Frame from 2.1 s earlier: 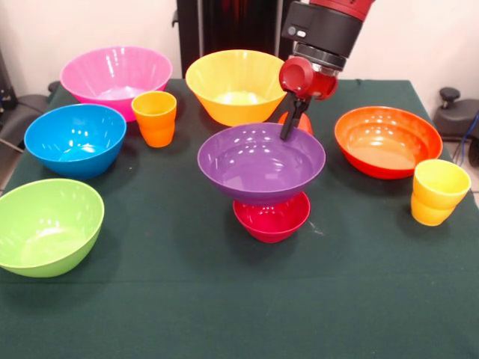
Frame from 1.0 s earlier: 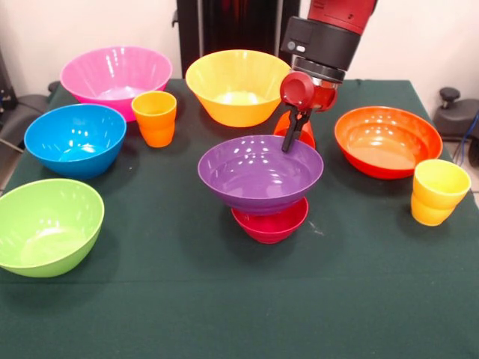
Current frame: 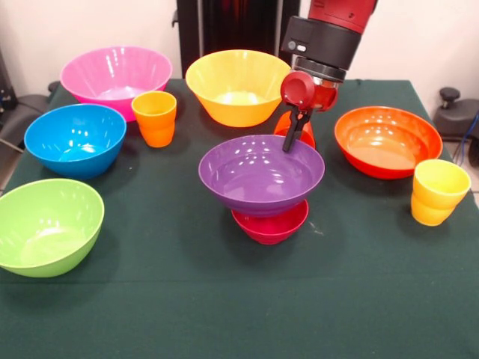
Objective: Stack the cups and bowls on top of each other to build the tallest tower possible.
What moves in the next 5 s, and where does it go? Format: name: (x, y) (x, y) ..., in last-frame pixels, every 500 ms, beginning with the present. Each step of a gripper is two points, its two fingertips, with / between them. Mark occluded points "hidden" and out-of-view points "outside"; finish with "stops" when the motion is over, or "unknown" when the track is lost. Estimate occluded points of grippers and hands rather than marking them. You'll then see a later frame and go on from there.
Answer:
purple bowl: (261, 175) (266, 179) (268, 182) (264, 183) (255, 184) (255, 186) (255, 188) (260, 190) (265, 190) (274, 189) (278, 190)
small red bowl: (269, 215) (270, 216) (270, 216) (271, 217) (275, 220) (274, 222) (273, 221) (275, 222) (275, 224) (272, 227) (272, 227)
gripper: (291, 154)/(291, 154) (293, 158)/(293, 158) (295, 160)/(295, 160) (293, 160)/(293, 160) (286, 162)/(286, 162) (287, 166)/(287, 166) (289, 171)/(289, 171) (294, 171)/(294, 171) (298, 170)/(298, 170) (308, 168)/(308, 168) (312, 167)/(312, 167)

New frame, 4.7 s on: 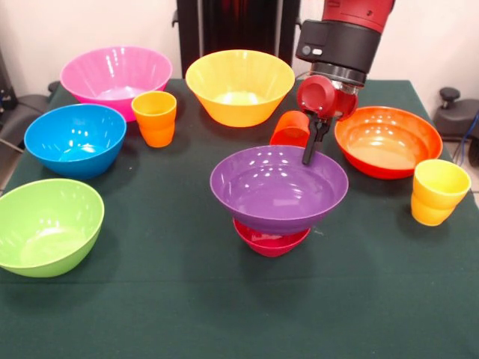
purple bowl: (279, 189) (278, 190) (279, 192) (281, 196) (280, 200) (279, 203) (270, 202) (261, 199) (257, 196) (263, 197) (268, 197)
gripper: (312, 167)/(312, 167) (311, 168)/(311, 168) (312, 169)/(312, 169) (314, 173)/(314, 173) (310, 181)/(310, 181) (309, 182)/(309, 182) (301, 180)/(301, 180) (291, 175)/(291, 175) (289, 175)/(289, 175) (291, 176)/(291, 176) (294, 176)/(294, 176)

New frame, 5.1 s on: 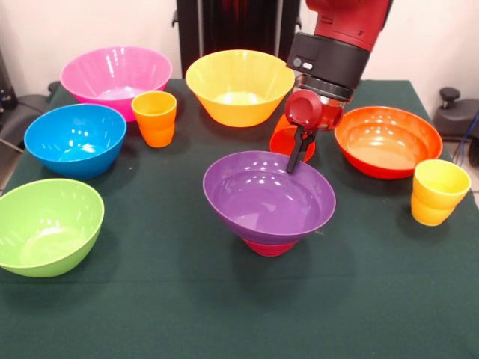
gripper: (294, 175)/(294, 175) (297, 176)/(297, 176) (304, 183)/(304, 183) (305, 184)/(305, 184) (307, 185)/(307, 185) (305, 183)/(305, 183) (305, 178)/(305, 178) (305, 178)/(305, 178) (302, 178)/(302, 178) (298, 177)/(298, 177) (298, 173)/(285, 176)

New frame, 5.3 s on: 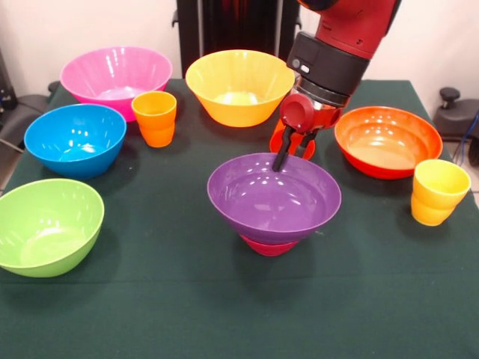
gripper: (294, 170)/(281, 173) (296, 170)/(283, 174) (296, 170)/(283, 174) (295, 169)/(282, 172) (298, 166)/(285, 169) (306, 156)/(293, 158) (307, 140)/(295, 143) (292, 117)/(276, 119) (235, 104)/(215, 104) (166, 67)/(142, 69) (150, 34)/(124, 39)

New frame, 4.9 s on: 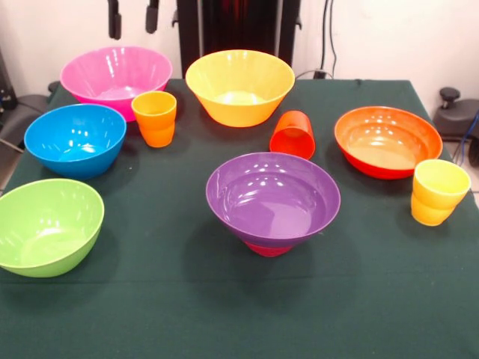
gripper: (150, 34)/(124, 39) (178, 36)/(154, 42) (191, 59)/(170, 69) (208, 83)/(190, 96) (218, 92)/(201, 106) (196, 88)/(178, 100) (177, 87)/(157, 98) (190, 96)/(174, 108) (206, 104)/(193, 116) (196, 112)/(182, 123) (174, 123)/(160, 132)

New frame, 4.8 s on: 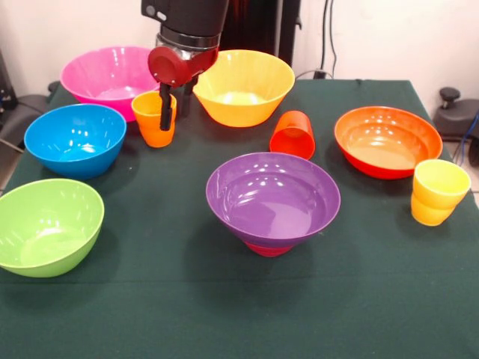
gripper: (185, 118)/(170, 128) (164, 132)/(151, 141) (158, 156)/(138, 160) (145, 172)/(118, 166) (101, 150)/(73, 140) (74, 133)/(45, 120) (79, 129)/(51, 117) (113, 135)/(86, 128) (151, 144)/(123, 139) (170, 148)/(142, 145) (176, 151)/(148, 149)

